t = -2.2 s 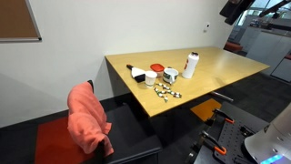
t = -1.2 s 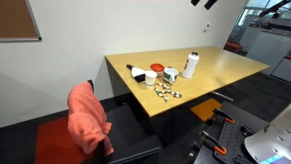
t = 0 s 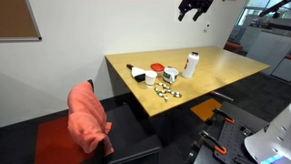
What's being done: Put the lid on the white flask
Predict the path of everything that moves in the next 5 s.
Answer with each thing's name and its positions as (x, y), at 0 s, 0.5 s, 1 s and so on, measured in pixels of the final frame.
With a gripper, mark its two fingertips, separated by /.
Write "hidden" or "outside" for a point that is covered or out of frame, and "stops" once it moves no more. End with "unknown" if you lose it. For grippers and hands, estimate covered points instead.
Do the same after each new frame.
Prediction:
gripper: (193, 20)/(180, 20) (192, 31)/(180, 32) (189, 45)/(178, 47) (188, 45)/(177, 46) (185, 43)/(175, 43) (182, 51)/(172, 53) (181, 54)/(172, 56) (179, 58)/(170, 59) (178, 63)/(170, 65) (177, 65)/(168, 66) (175, 66)/(167, 67)

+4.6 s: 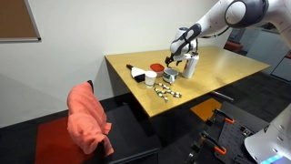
black flask lid: (170, 71) (170, 71) (170, 71) (170, 71) (170, 66) (175, 56) (182, 48) (192, 46) (196, 48) (195, 51) (195, 51)
gripper: (176, 65)/(168, 66) (175, 66)/(167, 67) (174, 67)/(167, 69) (171, 68)/(169, 69) (171, 63)/(169, 64) (177, 52)/(174, 52) (183, 43)/(181, 43) (195, 41)/(193, 41) (199, 44)/(196, 44) (198, 46)/(195, 46) (198, 46)/(195, 46)

